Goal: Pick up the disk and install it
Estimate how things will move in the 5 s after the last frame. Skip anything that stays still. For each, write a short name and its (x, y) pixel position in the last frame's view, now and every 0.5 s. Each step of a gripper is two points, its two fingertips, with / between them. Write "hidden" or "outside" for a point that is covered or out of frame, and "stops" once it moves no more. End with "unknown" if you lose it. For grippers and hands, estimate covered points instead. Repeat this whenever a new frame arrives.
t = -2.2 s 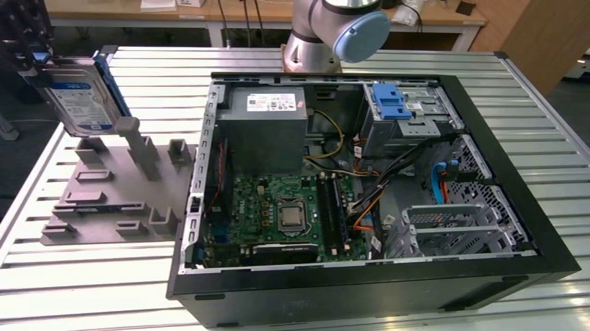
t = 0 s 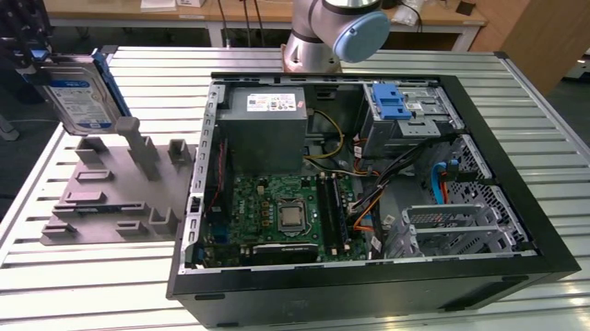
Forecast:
hard disk in blue caddy: (82, 95) (82, 94) (82, 94) (81, 92) (81, 92) (81, 91) (80, 90) (79, 88) (78, 86) stops
gripper: (54, 76)/(46, 87) (53, 76)/(45, 87) (53, 75)/(45, 86) (52, 74)/(44, 85) (52, 74)/(44, 85) (52, 74)/(44, 85) (51, 72)/(43, 83) (49, 70)/(41, 81) (48, 68)/(40, 79) stops

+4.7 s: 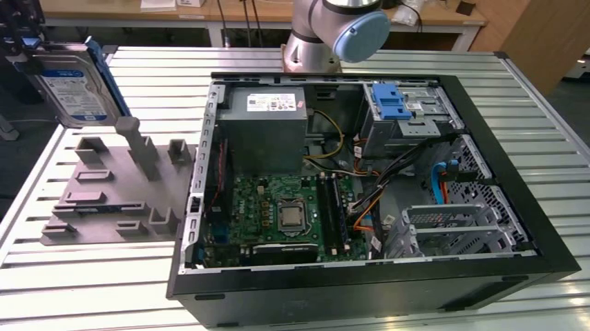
hard disk in blue caddy: (77, 84) (77, 83) (76, 81) (75, 81) (75, 80) (74, 79) (74, 78) (73, 77) (72, 76) stops
gripper: (46, 66)/(38, 77) (46, 64)/(37, 75) (45, 63)/(36, 75) (44, 63)/(36, 74) (44, 62)/(35, 73) (44, 61)/(35, 72) (42, 60)/(34, 71) (42, 59)/(33, 70) (41, 58)/(33, 69) (40, 56)/(31, 67) (38, 54)/(29, 65)

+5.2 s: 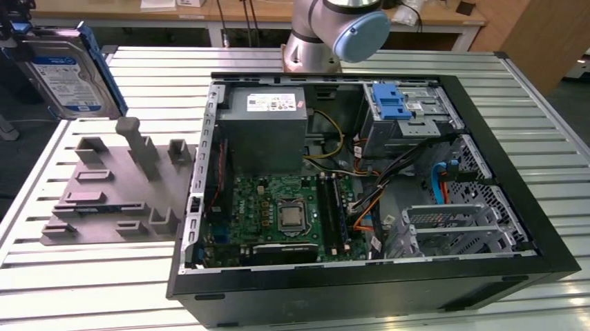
hard disk in blue caddy: (70, 72) (69, 70) (69, 69) (68, 68) (67, 67) (67, 66) (67, 65) (66, 63) (66, 62) (64, 60) (62, 56)
gripper: (38, 53)/(29, 64) (37, 52)/(28, 63) (36, 51)/(27, 61) (36, 49)/(26, 60) (35, 49)/(25, 60) (34, 48)/(25, 59) (33, 46)/(24, 57) (32, 45)/(23, 56) (31, 43)/(21, 54) (30, 41)/(20, 52) (27, 37)/(17, 48)

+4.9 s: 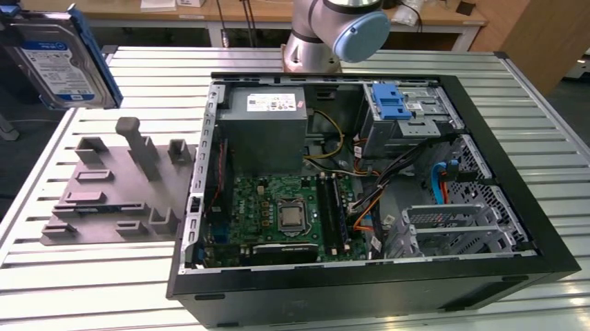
hard disk in blue caddy: (63, 57) (61, 53) (59, 50) (57, 46) (55, 43) (53, 39) (52, 36) (50, 34) (49, 31) (48, 29) (46, 26)
gripper: (28, 38)/(18, 49) (25, 34)/(15, 45) (22, 30)/(12, 41) (19, 26)/(9, 37) (16, 21)/(6, 32) (14, 18)/(3, 28) (12, 14)/(0, 25) (10, 11)/outside (7, 8)/outside (5, 5)/outside (2, 1)/outside

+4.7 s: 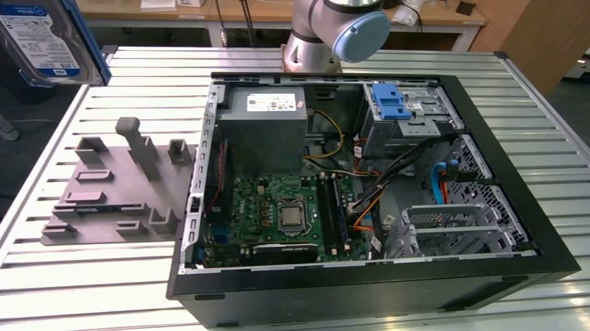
hard disk in blue caddy: (47, 28) (45, 24) (44, 22) (42, 19) (42, 18) (41, 16) (40, 15) (36, 11) (31, 6) (27, 2) (26, 1)
gripper: (4, 3)/outside outside outside outside outside outside outside outside outside outside outside

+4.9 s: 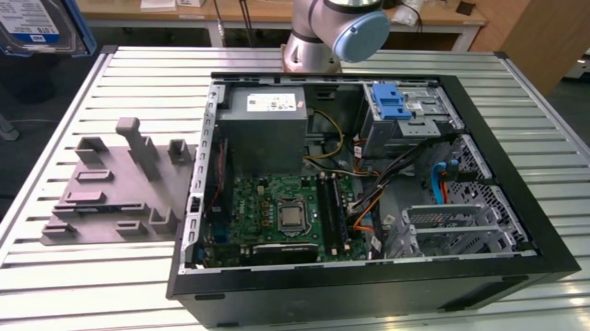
hard disk in blue caddy: (26, 1) (27, 1) (29, 1) (33, 1) (36, 1) (40, 1) (44, 1) (48, 1) (52, 1) (56, 1) (61, 1)

